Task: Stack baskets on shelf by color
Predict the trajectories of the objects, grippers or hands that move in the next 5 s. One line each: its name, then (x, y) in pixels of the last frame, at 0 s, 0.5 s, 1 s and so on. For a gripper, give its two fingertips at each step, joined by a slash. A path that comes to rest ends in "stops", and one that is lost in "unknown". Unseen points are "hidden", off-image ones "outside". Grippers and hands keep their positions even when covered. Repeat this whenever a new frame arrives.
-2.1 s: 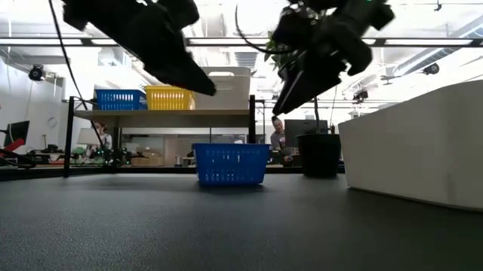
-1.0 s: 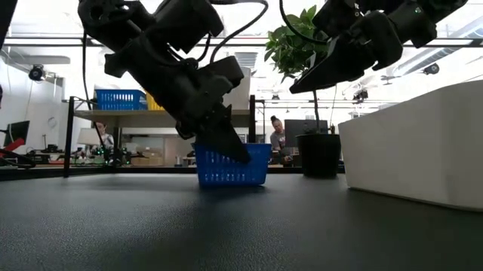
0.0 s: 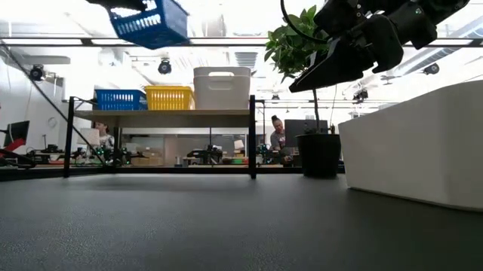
blue slotted basket: (149, 19) (127, 14) (126, 26) (143, 55) (139, 76) (134, 78) (131, 81) (130, 83) (128, 85) (126, 90) (123, 95)
left gripper: (144, 10)/(146, 5) (131, 11)/(132, 7) (131, 25)/(132, 21) (144, 49)/(146, 45) (137, 71)/(139, 67) (134, 75)/(136, 71) (132, 79)/(134, 75) (132, 81)/(134, 77) (130, 82)/(132, 78) (127, 86)/(130, 83) (123, 90)/(127, 87)
right gripper: (289, 88)/(292, 92) (286, 84)/(290, 88) (285, 82)/(289, 86) stops

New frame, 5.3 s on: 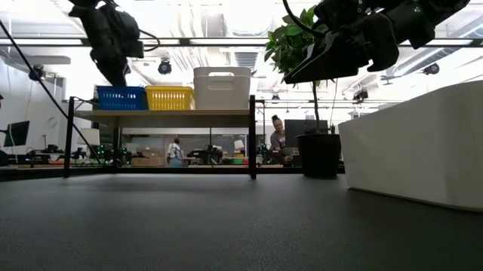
white plastic bin: (434, 149) (434, 149) (434, 149) (434, 149) (398, 151) (308, 155) (280, 156) (275, 157) (257, 144) (245, 105) (236, 58)
left gripper: (122, 92)/(125, 90) (136, 58)/(139, 56) (152, 19)/(157, 16) outside outside outside outside outside outside outside outside
right gripper: (284, 80)/(288, 84) (287, 80)/(291, 84) (314, 79)/(318, 84) (387, 68)/(399, 65) (395, 67)/(414, 59) (268, 96)/(275, 102) (322, 86)/(333, 87) (333, 97)/(368, 100) (345, 101)/(362, 103) outside outside

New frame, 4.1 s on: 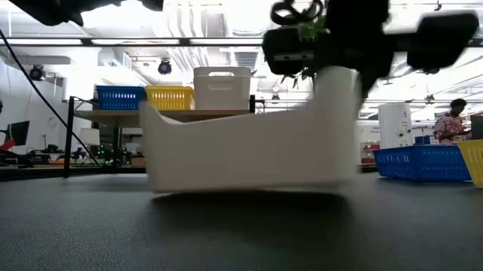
white plastic bin: (253, 142) (243, 95) (234, 49) (225, 3) (223, 39) (223, 53) (224, 64) (224, 69) (222, 77) stops
right gripper: (347, 102)/(360, 102) outside outside outside (227, 24)/(224, 27) (228, 39)/(225, 42) (228, 51)/(225, 54) (229, 52)/(225, 55) (229, 42)/(225, 45) (237, 22)/(236, 25) (259, 8)/(261, 11)

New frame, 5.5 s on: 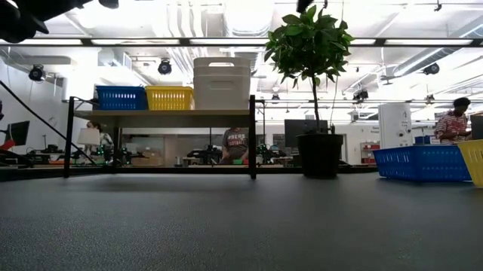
blue slotted basket: (423, 163) (423, 163) (423, 163) (423, 163) (413, 163) (381, 154) (340, 140) (298, 125) (296, 123) (295, 122) (292, 122)
left gripper: outside outside outside outside outside outside outside (198, 23)/(202, 19) (244, 70)/(250, 65) (264, 99)/(275, 94) (272, 112)/(272, 106)
right gripper: (297, 10)/(300, 13) (338, 59)/(343, 61) (403, 133)/(400, 136) (403, 145)/(394, 149) (397, 156)/(390, 161) (382, 153)/(379, 157) (363, 142)/(364, 147) (343, 132)/(348, 136) (338, 131)/(343, 135) (336, 130)/(341, 134) (332, 127)/(338, 133)

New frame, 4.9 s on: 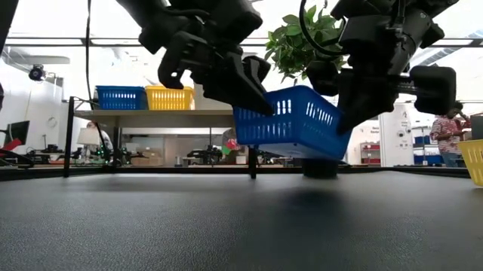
blue slotted basket: (293, 123) (287, 117) (245, 69) (164, 19) (121, 21) (126, 42) (131, 63) (134, 76) (132, 81) (124, 88) (122, 90)
left gripper: (272, 114)/(272, 108) (275, 105)/(275, 99) (227, 58)/(229, 53) (154, 8)/(156, 3) (120, 14)/(122, 10) (125, 36)/(126, 31) (129, 58)/(131, 53) (132, 72)/(134, 67) (133, 73)/(136, 69) (133, 74)/(137, 72) (132, 80)/(136, 78)
right gripper: (334, 130)/(339, 135) (323, 114)/(335, 124) outside outside (321, 11)/(325, 16) (321, 16)/(326, 20) (321, 20)/(326, 25) (321, 23)/(326, 28) (321, 25)/(326, 30) stops

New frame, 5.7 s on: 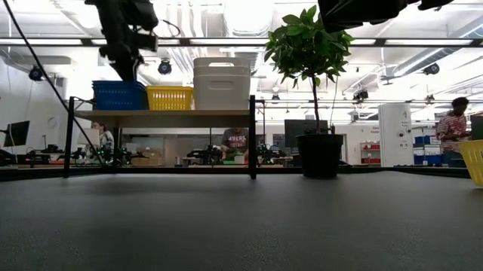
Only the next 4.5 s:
yellow slotted basket: (478, 163) (478, 163) (478, 163) (478, 163) (478, 163) (478, 163) (473, 158) (440, 133) (326, 52) (257, 3)
left gripper: (131, 87)/(135, 86) (163, 39)/(166, 37) (187, 12)/(191, 7) (201, 11)/(204, 6) outside outside outside outside outside outside
right gripper: (322, 27)/(328, 32) (325, 39)/(332, 46) (330, 50)/(338, 58) (344, 55)/(354, 64) outside outside outside outside outside outside

